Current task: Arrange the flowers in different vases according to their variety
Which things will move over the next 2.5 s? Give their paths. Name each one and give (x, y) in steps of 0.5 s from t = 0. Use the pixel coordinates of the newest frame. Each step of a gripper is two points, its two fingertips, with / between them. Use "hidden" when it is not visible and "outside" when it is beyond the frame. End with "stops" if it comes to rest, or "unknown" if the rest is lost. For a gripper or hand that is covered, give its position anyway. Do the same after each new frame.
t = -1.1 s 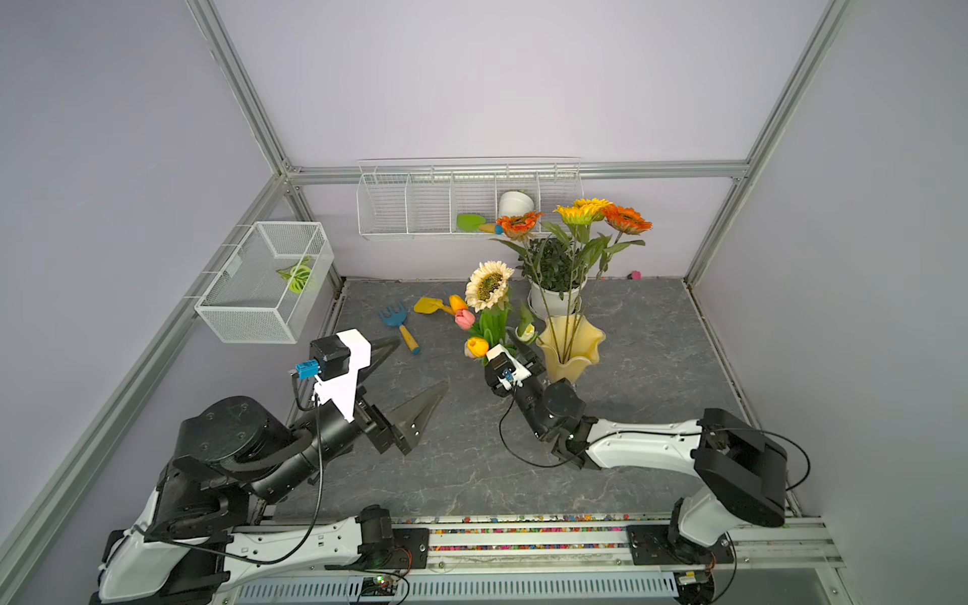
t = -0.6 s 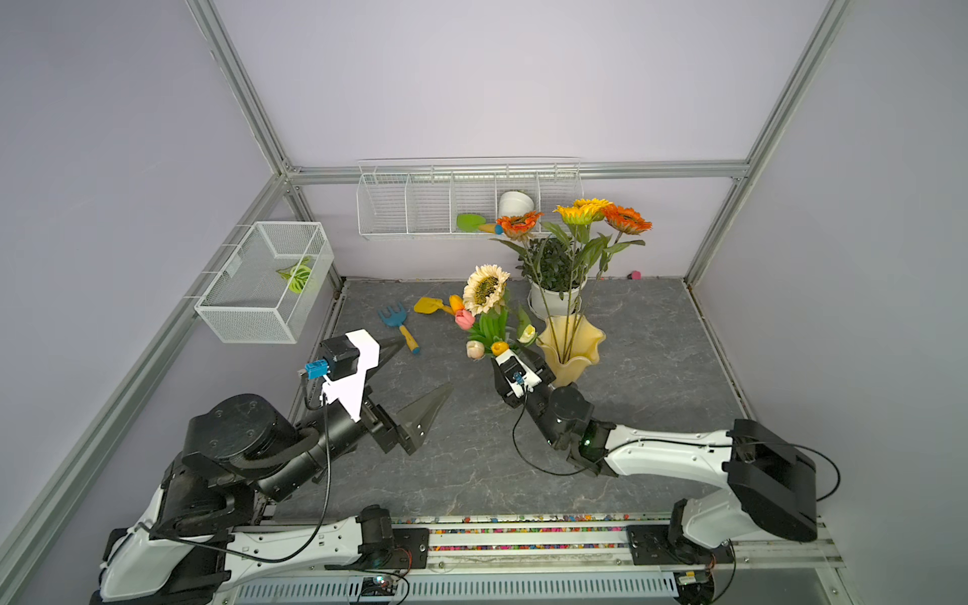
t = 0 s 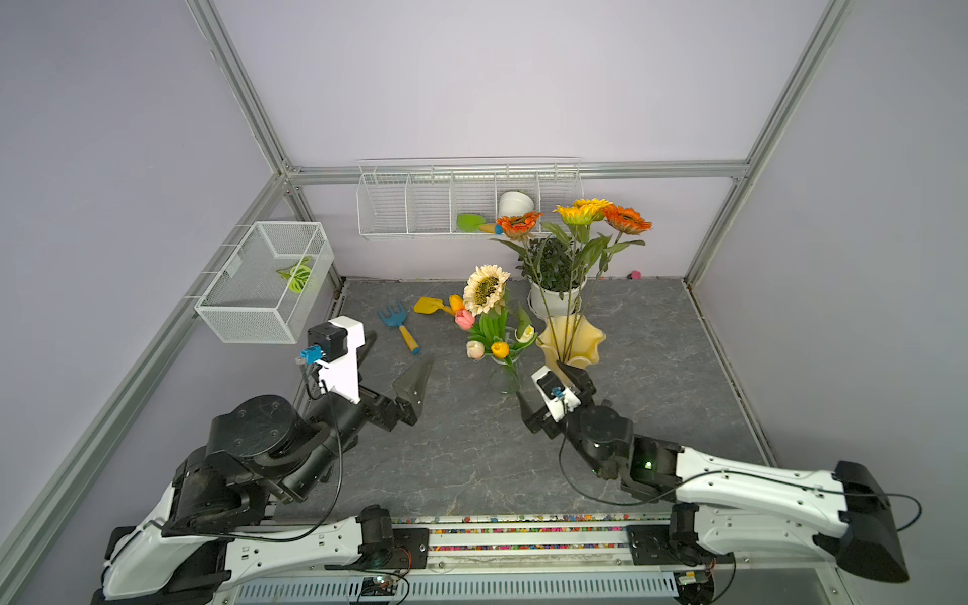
robot's left gripper: (378, 333)/(434, 356) (370, 321)/(431, 331) (347, 307)/(390, 293) (320, 368)/(357, 344) (332, 385)/(368, 365) (365, 360)/(401, 354)
robot's right gripper: (518, 390)/(557, 363) (621, 370)/(666, 376) (662, 359)/(704, 376) (663, 349)/(701, 363) (635, 369)/(672, 376) (634, 358)/(671, 365)

